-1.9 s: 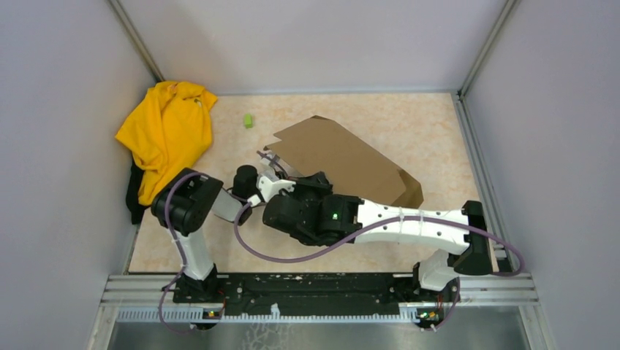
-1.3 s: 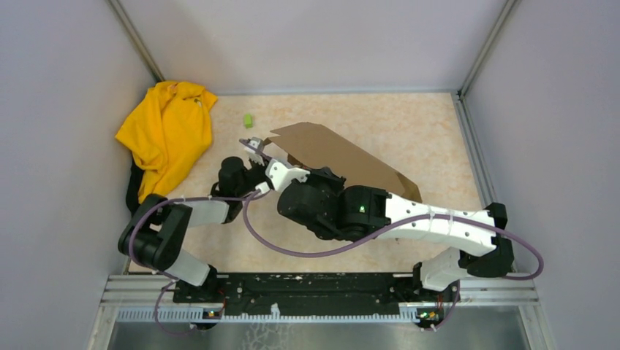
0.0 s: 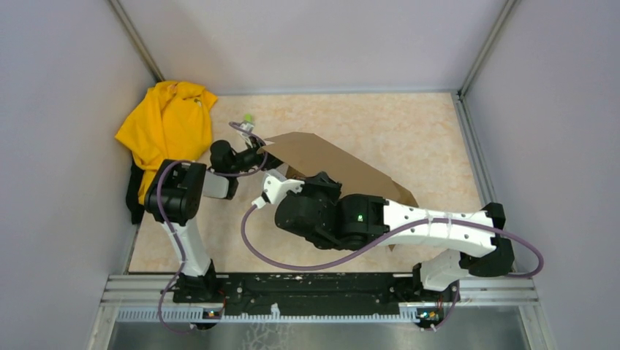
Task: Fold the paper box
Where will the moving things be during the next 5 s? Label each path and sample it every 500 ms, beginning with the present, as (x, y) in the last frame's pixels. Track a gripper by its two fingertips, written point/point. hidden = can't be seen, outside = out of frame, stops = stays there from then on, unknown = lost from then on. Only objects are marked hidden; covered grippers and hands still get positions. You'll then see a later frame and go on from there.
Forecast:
brown cardboard box: (336, 184) (333, 185) (332, 187) (329, 191) (327, 195) (326, 197) (326, 198) (326, 198) (325, 197) (326, 196) (330, 194)
robot's left gripper: (284, 153)/(290, 156) (286, 163)/(291, 167) (285, 168)/(290, 173) (282, 173)/(287, 177) (280, 177)/(286, 182) (282, 189)/(287, 193) (286, 195)/(291, 199) (289, 192)/(295, 198) (285, 184)/(292, 190) (281, 193)/(288, 199) (266, 180)/(277, 187)
robot's right gripper: (322, 172)/(322, 172) (317, 180)/(317, 180) (310, 191)/(310, 191) (304, 206)/(304, 206) (302, 218)/(302, 218) (300, 224)/(300, 224) (302, 224)/(302, 224) (303, 228)/(304, 228) (303, 229)/(303, 229) (304, 226)/(304, 225) (311, 217)/(312, 216)

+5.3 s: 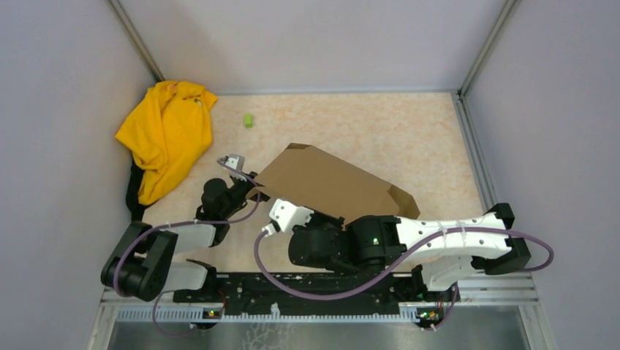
brown cardboard box: (332, 191) (333, 191) (333, 191) (341, 180) (329, 189) (337, 189) (346, 189) (347, 198) (332, 194) (317, 189) (315, 189)
robot's left gripper: (266, 176)/(279, 180) (259, 174)/(272, 176) (260, 171)/(273, 175) (257, 172)/(271, 174) (263, 178)/(278, 176) (263, 189)/(284, 183) (282, 185)/(294, 183) (282, 183)/(282, 183) (272, 141)/(272, 141) (268, 141)/(268, 141) (276, 134)/(276, 134)
robot's right gripper: (314, 215)/(314, 214) (316, 214)/(317, 213) (318, 212)/(318, 212) (350, 157)/(350, 157) (363, 156)/(370, 154) (379, 151)/(401, 149) (380, 152)/(401, 148) (376, 156)/(396, 153) (374, 147)/(391, 145) (371, 135)/(382, 137) (356, 121)/(358, 123)

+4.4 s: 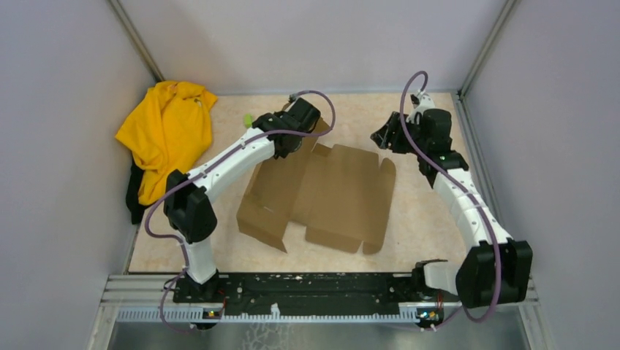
brown cardboard box: (317, 189) (315, 189) (315, 189) (317, 198) (317, 199) (318, 201) (318, 204) (318, 206) (319, 209) stops
robot's left gripper: (267, 141)/(267, 141) (275, 135)/(275, 135) (281, 133)/(281, 133) (289, 142)/(289, 142) (288, 145)/(288, 145) (290, 148)/(290, 148) (290, 148)/(290, 148) (292, 149)/(292, 149) (294, 152)/(294, 152) (301, 158)/(301, 158) (300, 160)/(300, 160)
robot's right gripper: (373, 135)/(386, 137) (357, 122)/(360, 124) (348, 112)/(350, 115) (340, 121)/(341, 123) (338, 132)/(339, 134) (336, 142)/(336, 143) (332, 151)/(332, 152) (330, 157)/(330, 157) (329, 166)/(330, 167) (331, 172)/(332, 172) (341, 164)/(341, 164)

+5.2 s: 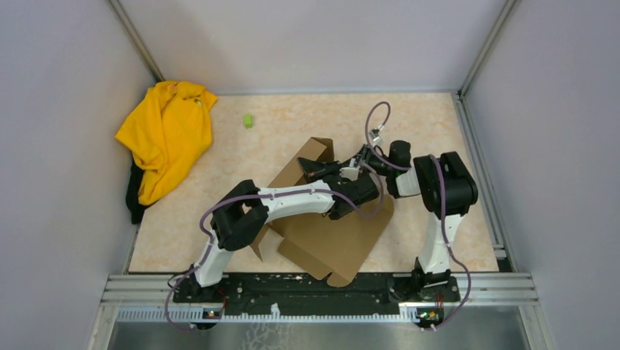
robot's right gripper: (335, 167)/(335, 168) (329, 174)/(329, 174) (339, 163)/(339, 164) (337, 152)/(341, 152) (325, 162)/(329, 160) (328, 167)/(332, 163) (329, 170)/(332, 166) (326, 167)/(332, 160) (319, 171)/(323, 163) (318, 168)/(320, 166) (315, 165)/(318, 162)

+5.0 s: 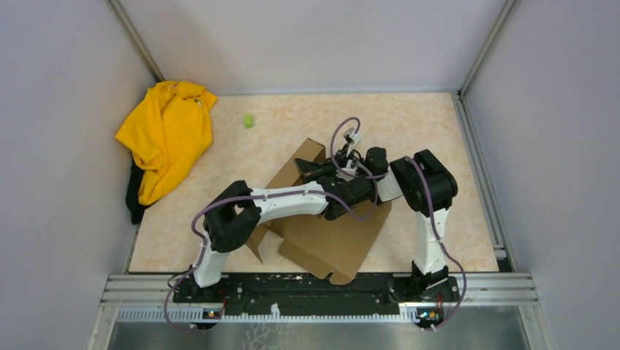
brown cardboard box: (317, 212) (319, 211) (321, 211) (324, 208) (317, 205) (304, 207) (306, 210) (308, 214) (310, 221) stops
robot's left gripper: (297, 162)/(297, 162) (296, 161)/(296, 161) (297, 161)/(298, 165) (300, 163)/(302, 169) (311, 173)/(315, 183) (320, 185)/(329, 198) (321, 172)/(335, 184) (273, 140)/(292, 147) (281, 144)/(297, 148) (278, 162)/(293, 166) (281, 162)/(294, 165)
robot's right gripper: (315, 166)/(318, 163) (313, 163)/(316, 160) (320, 160)/(322, 159) (330, 157)/(333, 156) (329, 156)/(331, 156) (322, 164)/(323, 163) (325, 163)/(325, 163) (328, 168)/(329, 168) (328, 174)/(328, 173) (331, 173)/(332, 172) (328, 167)/(331, 166)

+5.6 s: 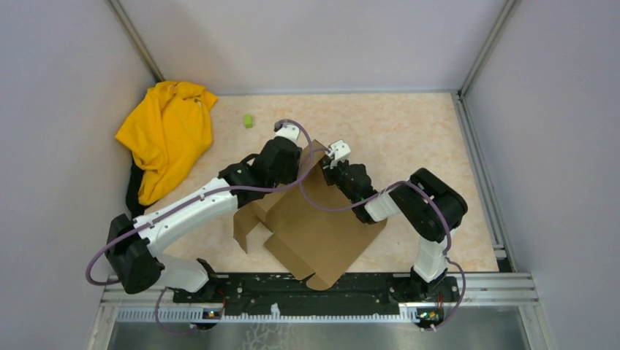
brown cardboard box: (310, 216) (307, 215) (307, 212) (314, 210) (314, 212) (315, 214) (316, 215) (318, 216) (320, 214) (322, 207) (323, 201)
robot's left gripper: (285, 166)/(297, 169) (283, 165)/(295, 168) (282, 150)/(300, 155) (243, 152)/(272, 153) (224, 165)/(251, 159) (209, 176)/(229, 167) (224, 187)/(243, 182) (240, 180)/(258, 180) (241, 178)/(260, 179) (244, 169)/(263, 169) (243, 159)/(263, 159)
robot's right gripper: (320, 161)/(322, 159) (321, 160)/(322, 160) (340, 162)/(341, 161) (356, 166)/(356, 166) (359, 170)/(360, 170) (359, 173)/(360, 173) (358, 174)/(358, 174) (357, 174)/(358, 174) (356, 172)/(357, 172) (350, 165)/(351, 165) (347, 159)/(347, 159)

